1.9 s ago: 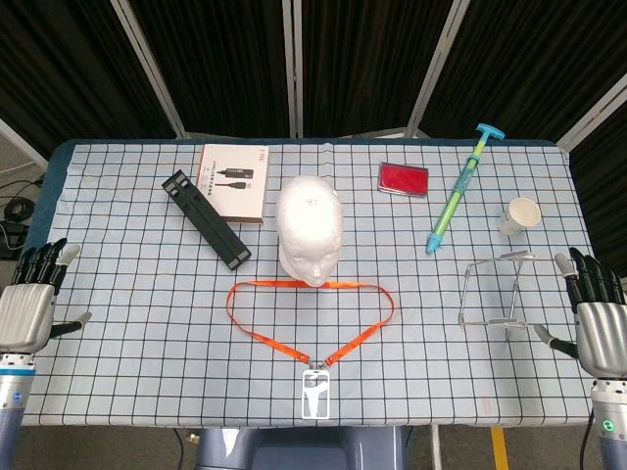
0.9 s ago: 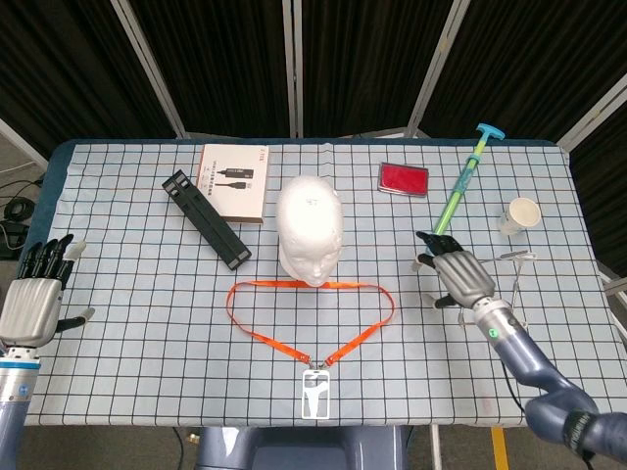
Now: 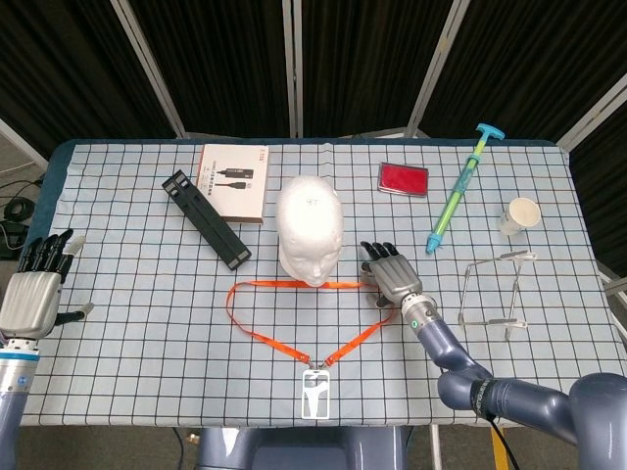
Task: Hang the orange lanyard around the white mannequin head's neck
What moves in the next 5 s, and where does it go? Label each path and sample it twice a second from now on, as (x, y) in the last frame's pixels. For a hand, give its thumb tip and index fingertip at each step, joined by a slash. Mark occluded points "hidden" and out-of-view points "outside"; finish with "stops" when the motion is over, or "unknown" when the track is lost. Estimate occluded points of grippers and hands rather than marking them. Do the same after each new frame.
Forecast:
orange lanyard with badge holder: (312, 343) (313, 343) (315, 344) (316, 345) (316, 346) (316, 346) (316, 346) (316, 347) (315, 347) (307, 334) (308, 277)
left hand: (92, 305)/(84, 237) (92, 305)/(84, 237) (106, 308)/(105, 243) (179, 291)/(190, 256) (234, 285)/(244, 261) (245, 288)/(253, 271) (251, 290)/(258, 279) (252, 292)/(258, 285) (235, 293)/(240, 286) (220, 280)/(224, 274) (224, 248)/(228, 241)
right hand: (371, 296)/(363, 279) (375, 294)/(368, 283) (377, 296)/(371, 286) (382, 305)/(379, 297) (383, 310)/(378, 303) (384, 310)/(379, 303) (385, 310)/(381, 302) (386, 310)/(383, 302) (384, 310)/(381, 303) (384, 290)/(381, 284) (390, 251)/(388, 244)

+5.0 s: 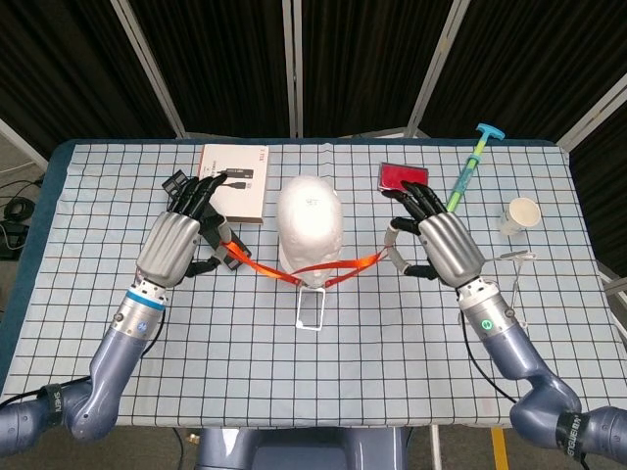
orange lanyard with badge holder: (308, 277) (313, 249) (313, 244) (313, 246) (312, 253) (312, 253) (312, 253) (312, 253) (312, 253) (312, 254) (310, 264)
left hand: (224, 248)/(228, 241) (227, 211)/(230, 204) (232, 192)/(234, 185) (232, 185)/(230, 153) (207, 197)/(199, 129) (150, 236)/(141, 165) (106, 286)/(95, 216) (94, 297)/(82, 229) (95, 297)/(84, 229) stops
right hand: (390, 251)/(388, 244) (404, 210)/(403, 203) (399, 190)/(398, 183) (396, 182)/(400, 150) (418, 188)/(419, 129) (448, 223)/(428, 184) (418, 295)/(384, 264) (352, 330)/(314, 303) (336, 335)/(303, 311) (337, 342)/(307, 320) (339, 363)/(304, 343)

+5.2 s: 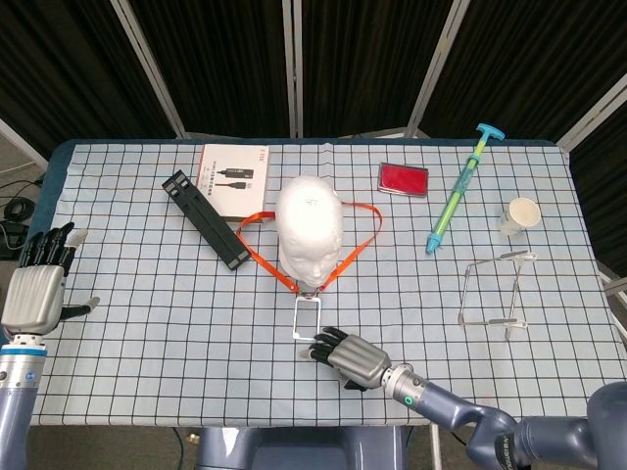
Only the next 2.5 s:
orange lanyard with badge holder: (309, 268) (309, 268) (309, 274) (312, 287) stops
left hand: (98, 299)/(87, 231) (99, 299)/(88, 232) (99, 299)/(88, 231) (102, 300)/(92, 232) (98, 304)/(87, 236) (89, 317)/(78, 249)
right hand: (340, 373)/(302, 353) (337, 361)/(299, 339) (337, 363)/(304, 345) (342, 390)/(307, 374) (384, 380)/(353, 349) (469, 340)/(456, 277)

